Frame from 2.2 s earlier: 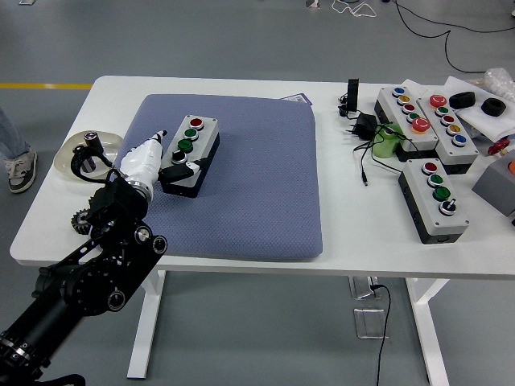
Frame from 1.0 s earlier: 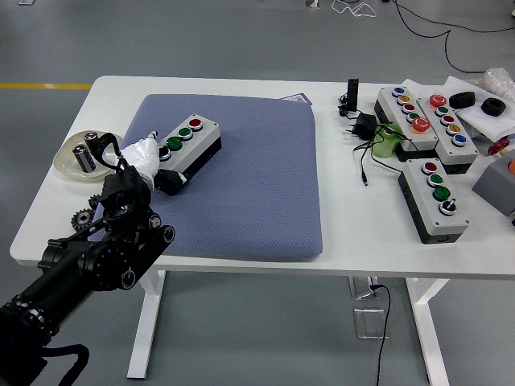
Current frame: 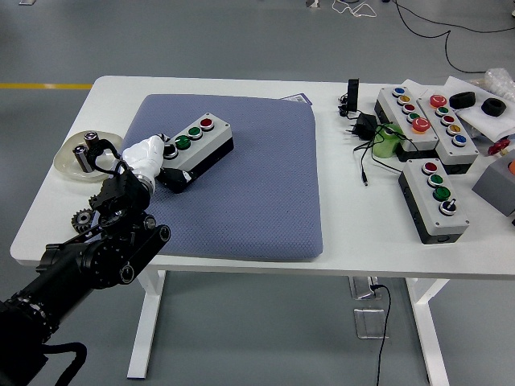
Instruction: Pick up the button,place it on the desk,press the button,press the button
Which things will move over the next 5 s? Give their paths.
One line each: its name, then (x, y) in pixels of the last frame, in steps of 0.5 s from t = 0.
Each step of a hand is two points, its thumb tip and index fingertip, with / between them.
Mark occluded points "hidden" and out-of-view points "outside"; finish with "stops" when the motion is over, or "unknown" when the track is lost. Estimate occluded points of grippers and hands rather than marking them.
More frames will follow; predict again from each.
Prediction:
grey push-button box: (194, 150) (218, 153) (213, 161) (196, 180) (188, 183) (185, 184) (186, 181) stops
white five-fingered robot hand: (194, 175)/(164, 136) (209, 176)/(197, 132) (194, 183)/(198, 136) (175, 198)/(185, 152) (168, 203)/(179, 158) (166, 204)/(178, 158) (167, 196)/(185, 150) (175, 170)/(193, 125) (184, 142)/(203, 111) (179, 165)/(198, 145) (183, 173)/(198, 158)

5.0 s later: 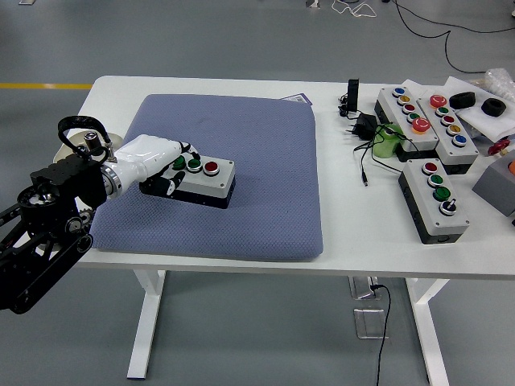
white five-fingered robot hand: (183, 173)/(198, 158) (182, 182)/(194, 166) (196, 169)/(212, 151) (197, 171)/(214, 156) (198, 181)/(211, 165) (196, 181)/(208, 165) (194, 135)/(190, 105) (161, 88)/(157, 66) (94, 75)/(110, 78) (59, 91)/(78, 93) (47, 106)/(68, 110)

